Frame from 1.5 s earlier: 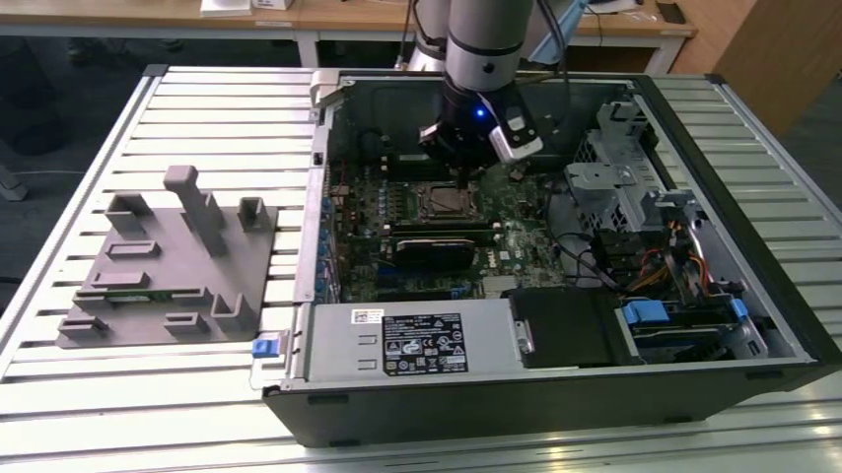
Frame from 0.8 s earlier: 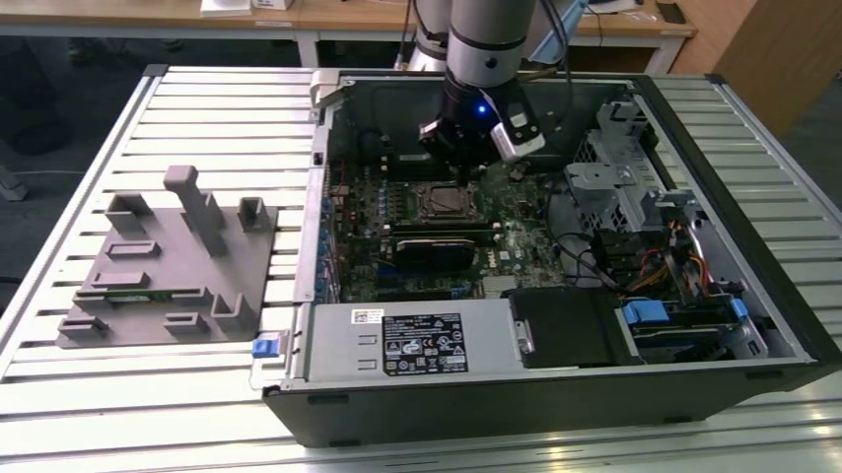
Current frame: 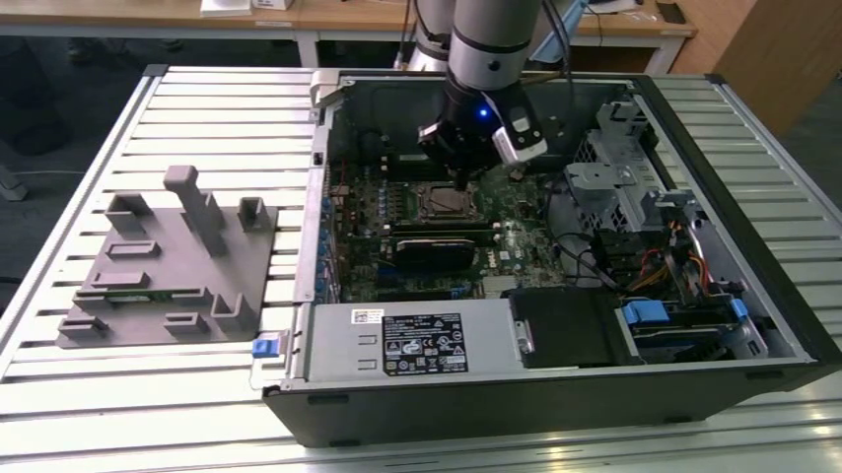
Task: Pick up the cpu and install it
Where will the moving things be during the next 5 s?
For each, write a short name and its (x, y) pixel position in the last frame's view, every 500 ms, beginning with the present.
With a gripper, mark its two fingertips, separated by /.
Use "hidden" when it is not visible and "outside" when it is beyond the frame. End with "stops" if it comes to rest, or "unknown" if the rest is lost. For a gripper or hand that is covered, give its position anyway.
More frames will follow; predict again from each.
gripper: (461, 190)/(460, 190) (462, 195)/(461, 195) (463, 200)/(462, 200) (464, 205)/(462, 205) (464, 209)/(463, 209) (457, 210)/(456, 210) (449, 211)/(447, 211) (445, 213)/(443, 213) stops

